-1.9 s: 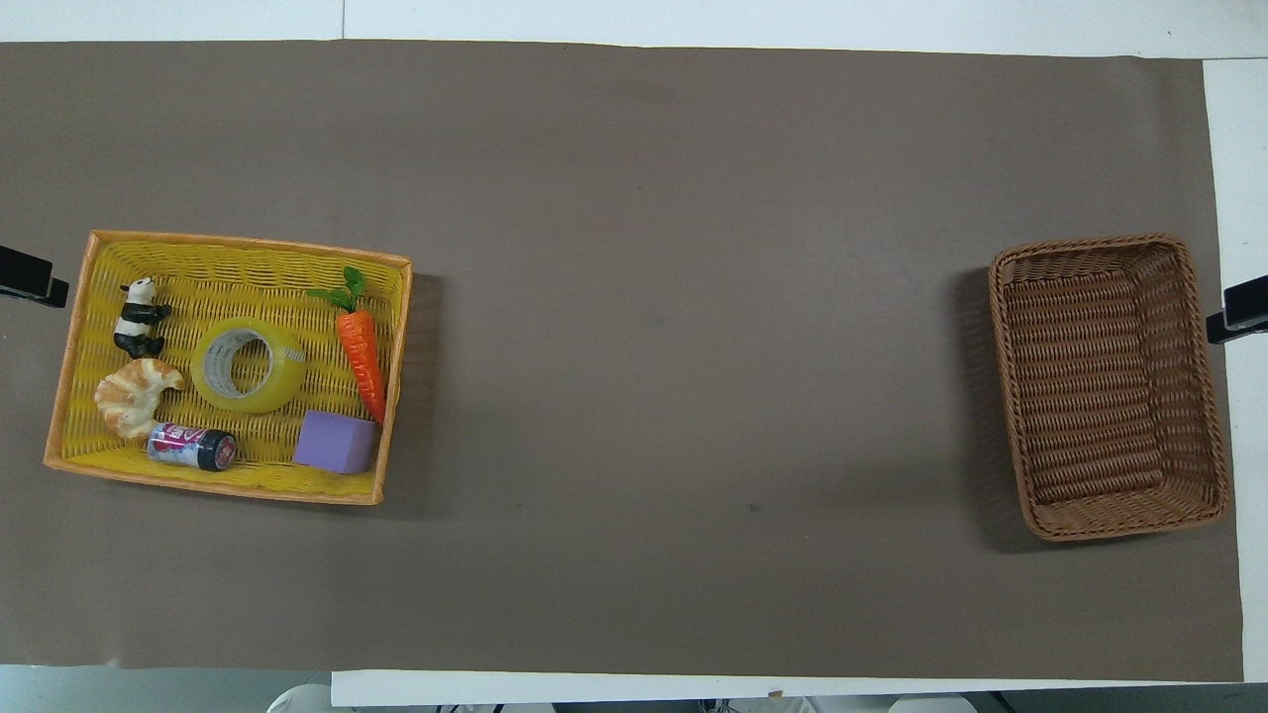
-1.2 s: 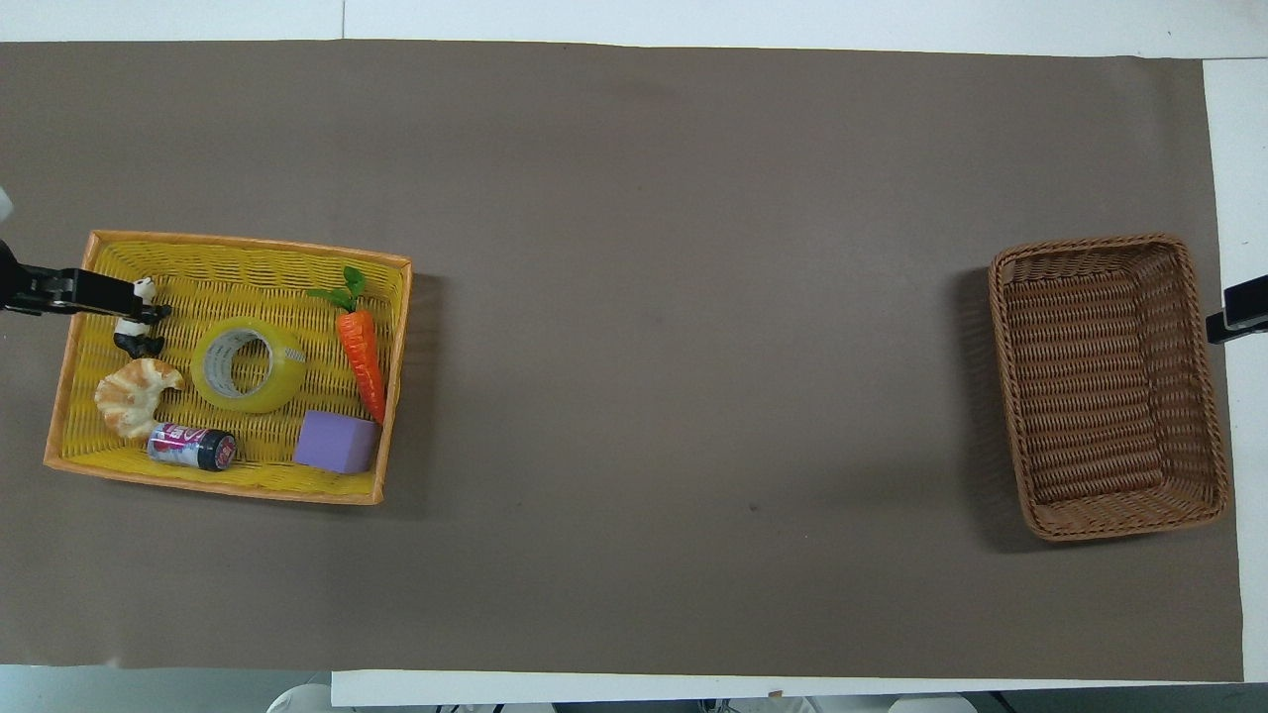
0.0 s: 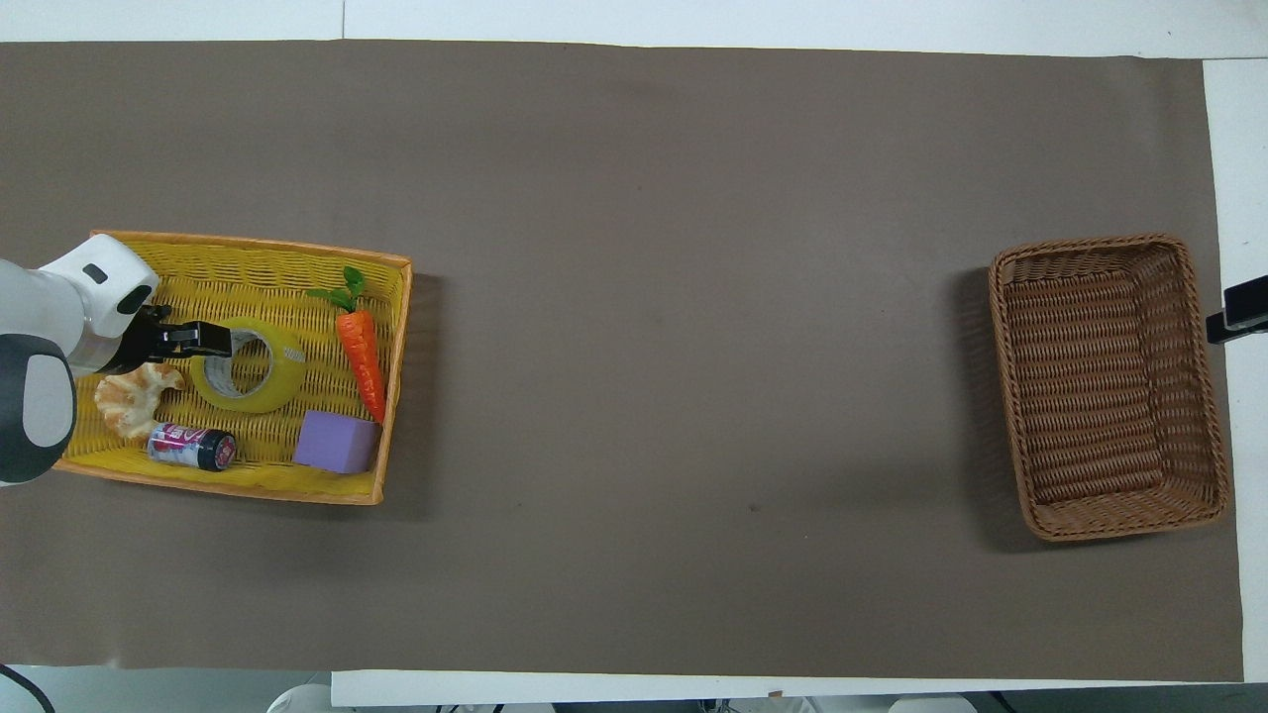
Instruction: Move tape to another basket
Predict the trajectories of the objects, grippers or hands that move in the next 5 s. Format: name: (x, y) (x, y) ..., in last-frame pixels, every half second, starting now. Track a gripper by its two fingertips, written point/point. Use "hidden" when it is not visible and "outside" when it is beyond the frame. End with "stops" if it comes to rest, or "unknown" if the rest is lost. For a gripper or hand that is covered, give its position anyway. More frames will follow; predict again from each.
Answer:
yellow tape roll: (248, 364) (248, 364) (248, 364) (248, 364) (253, 356) (293, 278) (451, 259) (478, 257) stops
robot's left gripper: (213, 342)/(149, 350) (217, 352)/(163, 358) (230, 367)/(178, 373) (234, 370)/(195, 374) (221, 359)/(204, 360) (272, 288)/(256, 293) (444, 265)/(425, 271) (442, 272)/(423, 278) stops
robot's right gripper: outside/(1215, 330) outside/(1215, 330) outside/(1215, 330) outside/(1215, 330) outside/(1215, 330) outside/(1215, 330) outside/(1220, 330) (1247, 305)/(1183, 302) (936, 260)/(915, 239) (639, 264)/(602, 225) (571, 280)/(523, 240)

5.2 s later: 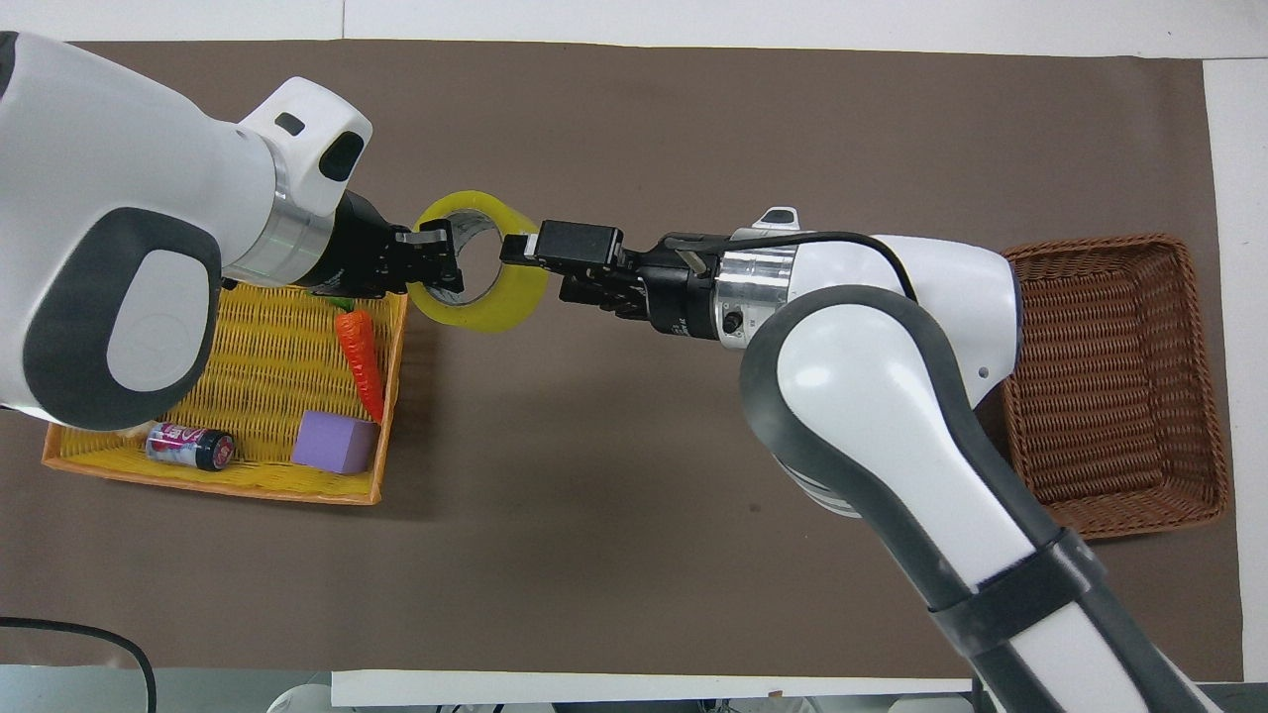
yellow tape roll: (478, 261) (475, 253) (474, 249) (473, 248) (472, 248) (473, 246) (521, 238) (763, 238) (1014, 318) (1097, 379) (1096, 392)
robot's left gripper: (447, 276)/(428, 281) (447, 267)/(428, 273) (445, 262)/(426, 268) (445, 262)/(426, 268) (444, 262)/(425, 268) (455, 251)/(412, 266) (383, 203)/(298, 238) (168, 193)/(74, 220) (52, 212)/outside stops
robot's right gripper: (562, 284)/(509, 249) (558, 278)/(500, 248) (553, 276)/(495, 246) (539, 268)/(487, 241) (525, 264)/(490, 246) (528, 262)/(493, 244) (571, 253)/(539, 237) (807, 244)/(787, 233) (1096, 321)/(1087, 318) (1122, 378)/(1117, 381) (1125, 387)/(1113, 394)

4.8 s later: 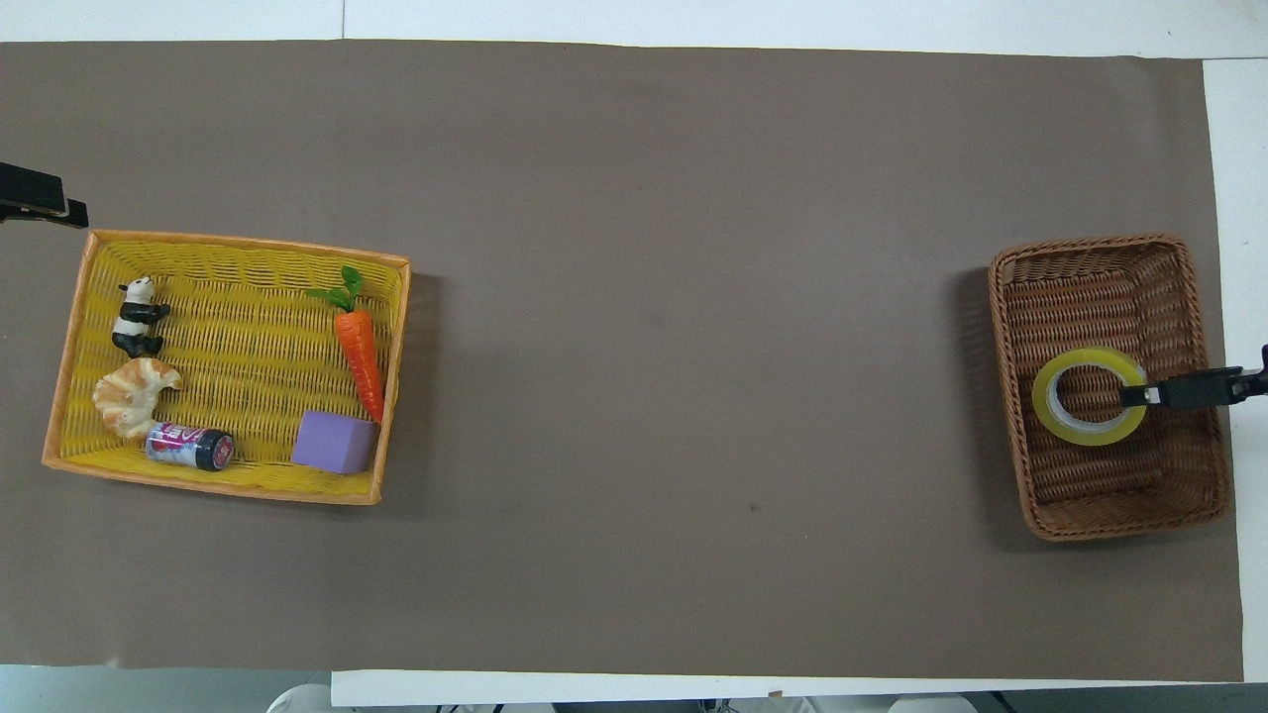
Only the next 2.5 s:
robot's left gripper: (61, 212)/outside (41, 217)/outside (45, 258)/outside (46, 280)/outside (54, 288)/outside (52, 289)/outside
robot's right gripper: (1121, 387)/(1113, 392) (1168, 357)/(1138, 378) (1235, 309)/(1166, 332) outside/(1217, 332) outside/(1169, 324) outside/(1177, 322)

